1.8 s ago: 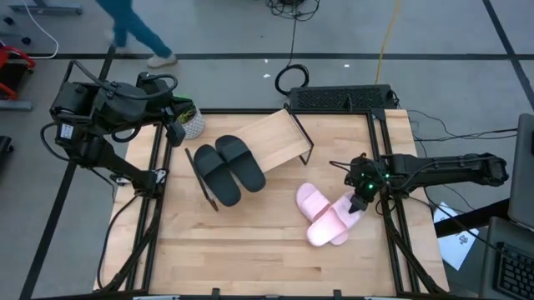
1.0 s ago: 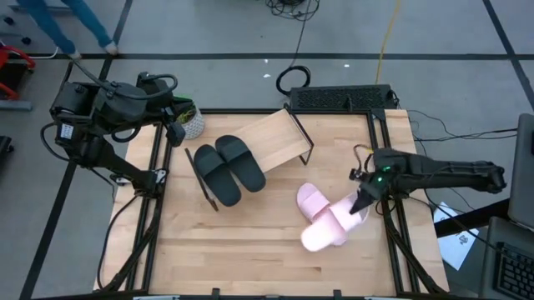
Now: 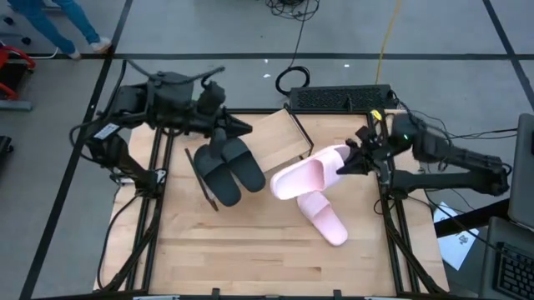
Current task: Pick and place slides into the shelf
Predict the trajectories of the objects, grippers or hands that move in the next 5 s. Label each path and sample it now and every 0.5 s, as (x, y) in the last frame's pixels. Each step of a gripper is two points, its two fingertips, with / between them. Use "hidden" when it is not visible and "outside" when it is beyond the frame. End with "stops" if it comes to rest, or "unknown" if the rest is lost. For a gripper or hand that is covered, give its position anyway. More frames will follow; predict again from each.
pink slide sandal: (311, 172) (309, 145) (299, 136) (290, 127) (290, 129) (291, 129) (292, 130) (293, 131) (292, 126) stops
robot's left gripper: (251, 129)/(252, 130) (269, 138)/(269, 139) (277, 140)/(277, 141) (272, 126)/(274, 131) (271, 129)/(273, 134) (270, 129)/(272, 134) (270, 134)/(272, 138) (271, 134)/(273, 138) (272, 126)/(274, 131) (271, 124)/(274, 130) (275, 119)/(281, 129)
robot's right gripper: (338, 170)/(338, 170) (330, 146)/(330, 146) (306, 131)/(306, 131) (310, 127)/(310, 126) stops

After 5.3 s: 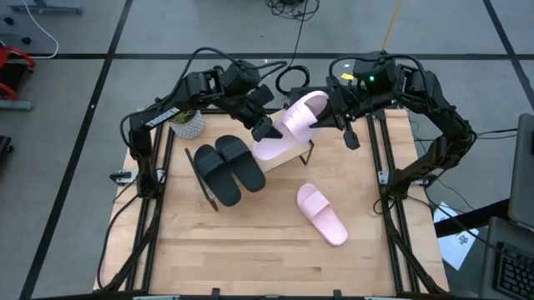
pink slide sandal: (290, 124) (291, 122) (294, 115) (302, 90) (314, 57) (315, 47) (312, 55) (312, 58) (313, 58) (329, 60) (339, 68)
robot's left gripper: (275, 128)/(280, 136) (280, 134)/(281, 135) (277, 129)/(278, 130) (293, 101)/(294, 102) (304, 76)/(305, 78) (311, 68)/(312, 69) (317, 74)/(317, 74) (319, 77)/(319, 77) (319, 78)/(319, 78) (321, 85)/(321, 85) (318, 109)/(314, 110)
robot's right gripper: (311, 125)/(311, 125) (311, 126)/(311, 123) (320, 123)/(319, 113) (345, 125)/(345, 112) (336, 99)/(341, 86) (347, 70)/(356, 57) (344, 61)/(354, 48) (327, 54)/(338, 42) (332, 47)/(337, 43) (343, 42)/(343, 42) (356, 46)/(356, 46)

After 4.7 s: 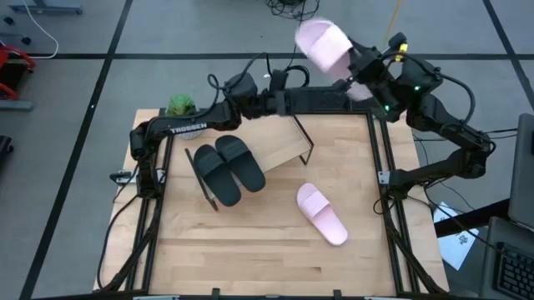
pink slide sandal: (335, 60) (341, 74) (295, 107) (283, 118) (282, 133) (285, 134) (286, 134) (284, 135) (285, 135) stops
robot's left gripper: (324, 98)/(323, 99) (304, 94)/(300, 95) (258, 72)/(256, 76) (247, 75)/(246, 80) (242, 70)/(243, 74) stops
robot's right gripper: (351, 39)/(351, 39) (354, 54)/(354, 54) (304, 87)/(304, 87) (290, 101)/(290, 101) (289, 116)/(289, 116) (292, 119)/(292, 119) (293, 119)/(293, 118) (291, 119)/(291, 119) (292, 122)/(292, 122) (295, 119)/(295, 119) (293, 123)/(295, 121)

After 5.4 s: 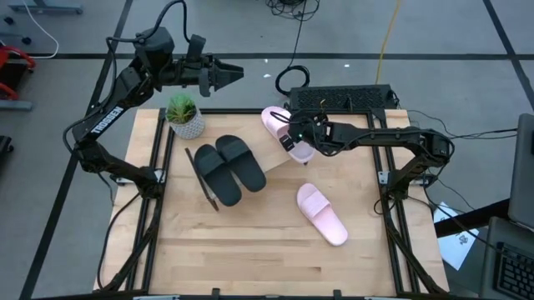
pink slide sandal: (322, 214) (322, 214) (322, 214) (322, 214) (322, 214) (322, 214) (321, 212) (320, 204) (317, 190) (315, 177) (279, 152)
robot's left gripper: (242, 70)/(243, 75) (242, 71)/(243, 76) (243, 73)/(244, 78) (244, 78)/(244, 83) (246, 84)/(246, 89) (248, 87)/(248, 92) (248, 90)/(248, 95) (248, 90)/(248, 95) (248, 90)/(248, 95) (248, 90)/(248, 96) (237, 76)/(236, 81)
robot's right gripper: (289, 125)/(295, 121) (287, 129)/(294, 122) (299, 134)/(304, 126) (325, 196)/(327, 187) (334, 211)/(335, 202) (328, 209)/(329, 200) (324, 206)/(326, 198) (320, 195)/(320, 194) (320, 198)/(320, 198) (318, 164)/(318, 164) (284, 138)/(284, 138)

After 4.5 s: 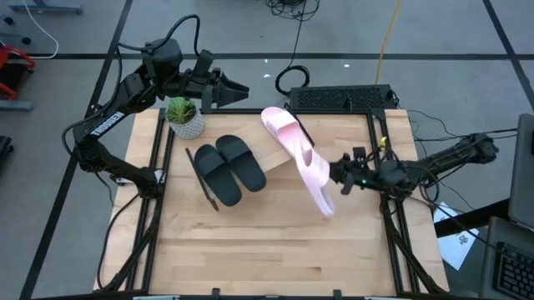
pink slide sandal: (315, 177) (279, 152) (259, 135) (262, 132) (265, 135) (268, 138) (269, 141) stops
robot's left gripper: (248, 90)/(248, 96) (237, 76)/(236, 81) (174, 46)/(173, 53) (185, 52)/(186, 60) (194, 52)/(195, 59) stops
robot's right gripper: (318, 164)/(318, 164) (284, 138)/(284, 138) (267, 119)/(267, 119) (271, 120)/(271, 120) (269, 126)/(269, 126) (272, 126)/(272, 126) (274, 130)/(274, 130) (275, 131)/(275, 131) (275, 130)/(275, 130) (272, 133)/(274, 131) (268, 138)/(273, 134)

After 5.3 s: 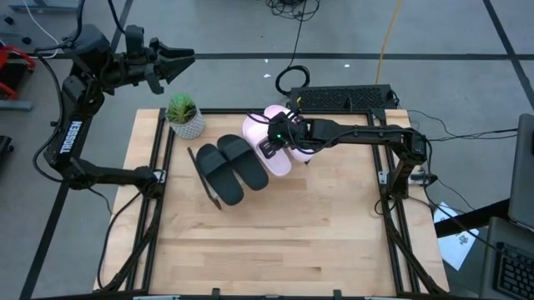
robot's left gripper: (194, 52)/(195, 59) (194, 52)/(195, 59) (194, 53)/(195, 60) (194, 53)/(195, 60) (190, 71)/(190, 79) (138, 114)/(135, 123) (109, 156)/(108, 168) (143, 160)/(139, 175) (94, 132)/(92, 144) (130, 143)/(127, 156) (173, 162)/(169, 173)
robot's right gripper: (268, 138)/(274, 134) (270, 139)/(275, 135) (271, 144)/(276, 140) (278, 142)/(282, 138) (308, 141)/(313, 137) (344, 123)/(348, 117) (358, 129)/(361, 123) (361, 136)/(362, 130) (362, 136)/(364, 130) (375, 130)/(377, 124) (367, 142)/(369, 137)

